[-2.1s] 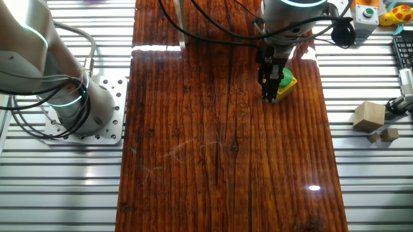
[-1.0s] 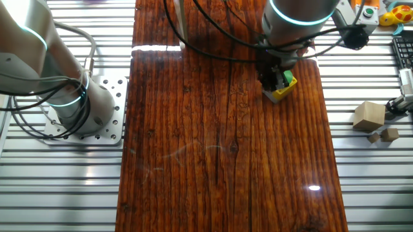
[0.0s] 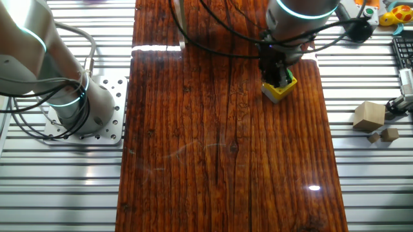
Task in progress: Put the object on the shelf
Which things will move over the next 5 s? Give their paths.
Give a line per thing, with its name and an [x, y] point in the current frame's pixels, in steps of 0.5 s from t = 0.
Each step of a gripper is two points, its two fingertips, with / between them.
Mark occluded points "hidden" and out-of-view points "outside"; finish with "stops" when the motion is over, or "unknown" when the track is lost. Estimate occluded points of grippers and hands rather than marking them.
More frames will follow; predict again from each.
yellow box with green push button: [279, 85] [279, 85] [279, 85] [279, 85] [278, 86] [277, 86] [276, 87] [277, 84] [278, 71] [275, 52] [270, 36]
gripper: [266, 80]/[266, 80] [282, 81]/[283, 83] [280, 72]/[288, 85] [275, 67]/[291, 93] [273, 68]/[290, 96] [271, 70]/[288, 98] [270, 74]/[284, 97] [274, 74]/[285, 94] [279, 55]/[291, 77] [270, 27]/[280, 51] [268, 18]/[277, 42]

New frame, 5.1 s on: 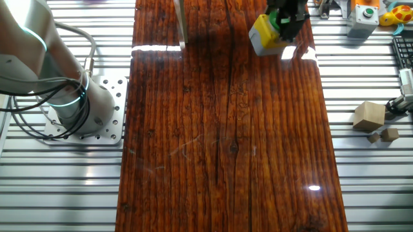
gripper: [268, 18]/[278, 42] [266, 18]/[279, 41] [266, 18]/[279, 42] outside/[269, 10] outside outside outside outside outside outside outside

